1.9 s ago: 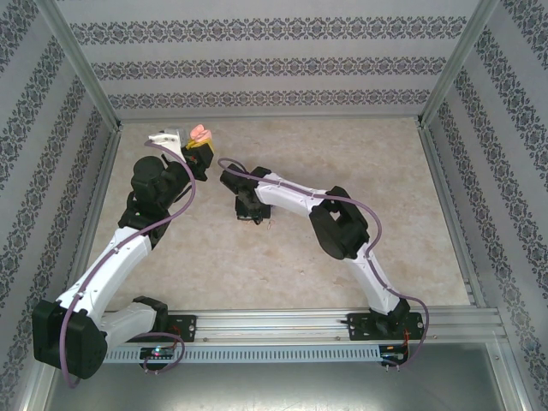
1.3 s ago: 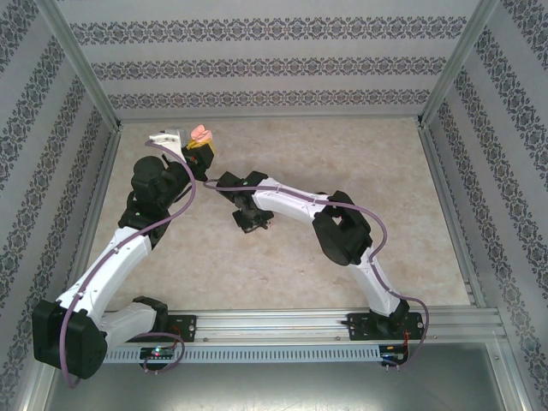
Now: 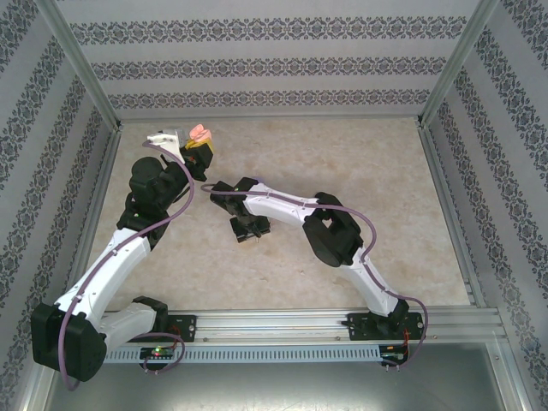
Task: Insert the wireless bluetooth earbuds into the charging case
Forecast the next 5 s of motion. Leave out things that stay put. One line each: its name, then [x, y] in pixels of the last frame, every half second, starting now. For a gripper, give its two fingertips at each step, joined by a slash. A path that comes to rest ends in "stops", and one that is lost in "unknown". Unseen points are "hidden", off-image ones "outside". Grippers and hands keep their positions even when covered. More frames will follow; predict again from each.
pink charging case: [200, 134] [200, 134] [200, 134] [203, 135] [213, 144] [246, 168] [268, 174] [266, 165] [257, 158] [251, 152] [252, 148]
pink earbud: [256, 241] [256, 241] [256, 240] [259, 240] hidden hidden hidden hidden hidden [417, 277] [418, 280]
robot's left gripper: [204, 140]/[209, 140] [204, 140]/[209, 140] [204, 140]/[209, 141] [206, 141]/[211, 142] [212, 145]/[217, 147] [250, 176]/[254, 181] [270, 177]/[273, 182] [271, 172]/[274, 177] [256, 163]/[260, 167] [253, 155]/[257, 159] [254, 154]/[259, 157]
robot's right gripper: [248, 238]/[262, 234] [250, 238]/[260, 235] [252, 237]/[258, 235] [257, 234]/[262, 233] [270, 193]/[276, 193] [283, 155]/[290, 154] [275, 156]/[282, 153] [270, 158]/[278, 155] [325, 181]/[343, 184] [333, 187]/[356, 198] [385, 224]/[401, 250]

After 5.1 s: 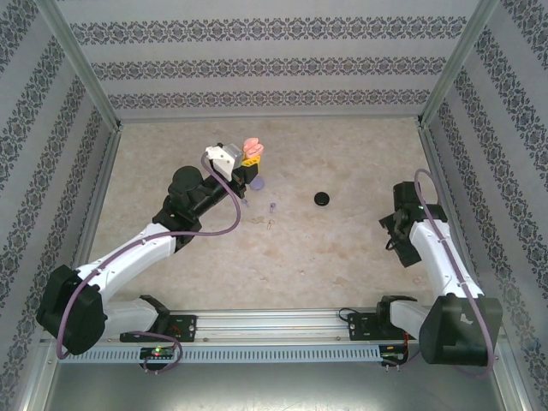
pink charging case: [253, 147] [256, 143] [260, 144] [261, 143] [261, 142] [262, 142] [262, 141] [260, 141] [257, 140] stops
pink earbud: [418, 280] hidden hidden hidden hidden hidden hidden hidden hidden [397, 258] [398, 258]
robot's right gripper: [392, 230]/[406, 257] [416, 257]/[423, 284] [419, 259]/[426, 285] [417, 260]/[423, 285] [410, 254]/[419, 277] [399, 238]/[406, 263] [403, 247]/[409, 272] [400, 254]/[406, 276] [396, 252]/[402, 268] [361, 233]/[372, 247] [372, 220]/[383, 236]

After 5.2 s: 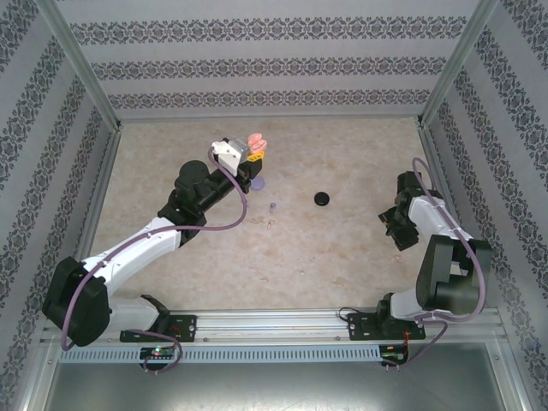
pink charging case: [257, 143] [254, 145] [258, 145] [253, 141] [256, 145] [261, 153] [263, 158] stops
robot's left gripper: [258, 148]/[262, 152] [255, 150]/[260, 153] [259, 150]/[264, 153] [255, 147]/[260, 150] [256, 148]/[261, 151] [263, 162]/[268, 165] [264, 162]/[268, 165] [264, 163]/[268, 166] stops
robot's right gripper: [387, 226]/[398, 243] [395, 233]/[407, 250] [392, 237]/[403, 254] [364, 230]/[378, 244] [380, 218]/[393, 235] [396, 230]/[409, 247] [392, 238]/[406, 253] [380, 240]/[395, 255] [387, 236]/[401, 252] [394, 251]/[405, 263] [393, 255]/[400, 262]

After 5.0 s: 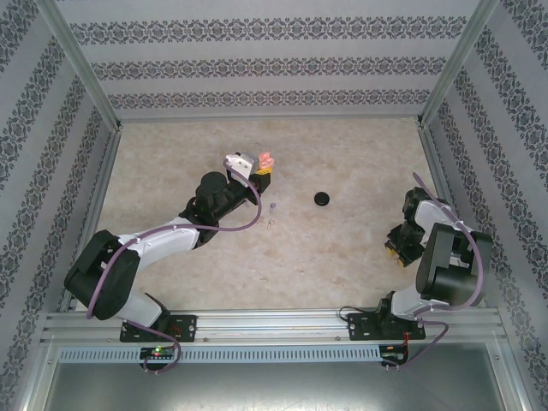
pink charging case: [265, 161] [268, 164] [269, 162] [261, 158] [253, 155] [243, 153] [237, 152] [238, 154] [237, 155] [230, 153] [223, 151]
pink earbud: [397, 259] [396, 259] [391, 257] [347, 253] [301, 249] [297, 246] [294, 245] [294, 245] [294, 246] hidden hidden
robot's left gripper: [266, 166]/[270, 169] [268, 168]/[273, 171] [269, 167]/[273, 170] [261, 160]/[266, 163] [253, 161]/[258, 164] [241, 156]/[247, 159] [237, 160]/[242, 163] [238, 161]/[243, 164] [238, 161]/[244, 164] [236, 160]/[241, 163] [221, 154]/[226, 156]
robot's right gripper: [393, 255]/[400, 262] [394, 255]/[398, 260] [389, 254]/[393, 257] [356, 251]/[360, 255] [302, 246]/[306, 249] [285, 231]/[299, 240] [283, 219]/[296, 227] [284, 228]/[297, 235] [284, 248]/[297, 254] [290, 240]/[305, 243] [286, 247]/[300, 245]

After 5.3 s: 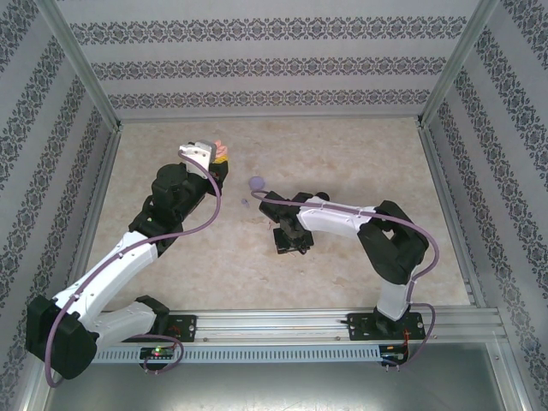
pink charging case: [219, 150] [219, 151] [220, 152] [224, 155] [228, 160] [235, 163] [246, 159] [254, 154] stops
robot's left gripper: [219, 155]/[225, 157] [219, 157]/[225, 159] [220, 157]/[226, 159] [220, 158]/[226, 160] [224, 159]/[230, 162] [238, 171]/[242, 175] [250, 165]/[254, 169] [257, 158]/[261, 162] stops
robot's right gripper: [286, 250]/[298, 248] [287, 253]/[297, 252] [287, 252]/[296, 250] [288, 251]/[294, 250] [289, 242]/[292, 242] [285, 173]/[289, 174] [274, 125]/[277, 127] [264, 136]/[266, 137] [261, 147]/[264, 147] [262, 148]/[264, 149] [263, 155]/[266, 156]

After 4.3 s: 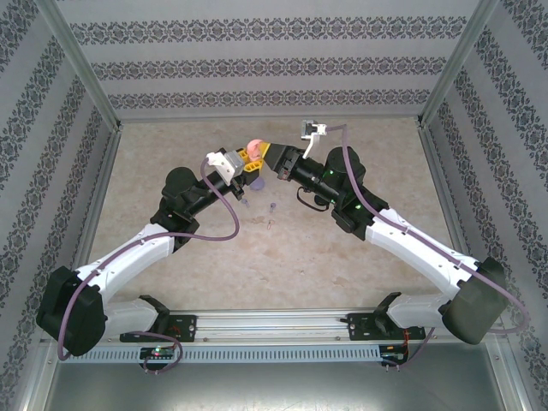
pink charging case: [256, 150] [258, 153] [258, 156] [258, 154] [258, 153] [259, 155] [259, 155] [256, 155] [245, 155] [221, 152] [215, 153]
pink earbud: [258, 151] [259, 156] [259, 160] [259, 157] [259, 156] [259, 157] [259, 158] [256, 158] [245, 157] [222, 155] [216, 155]
robot's left gripper: [259, 154]/[262, 159] [259, 157]/[263, 162] [260, 161]/[263, 166] [259, 159]/[263, 164] [259, 158]/[262, 163] [260, 159]/[264, 164] [261, 160]/[264, 165] [261, 161]/[265, 166] [244, 160]/[248, 164] [223, 157]/[228, 161] [217, 156]/[223, 159]
robot's right gripper: [262, 147]/[264, 147] [262, 154]/[264, 155] [262, 159]/[265, 160] [258, 167]/[269, 169] [279, 162]/[293, 164] [285, 152]/[286, 152] [269, 162]/[269, 162] [256, 168]/[257, 168] [283, 171]/[292, 173] [277, 206]/[294, 211] [272, 214]/[285, 219]

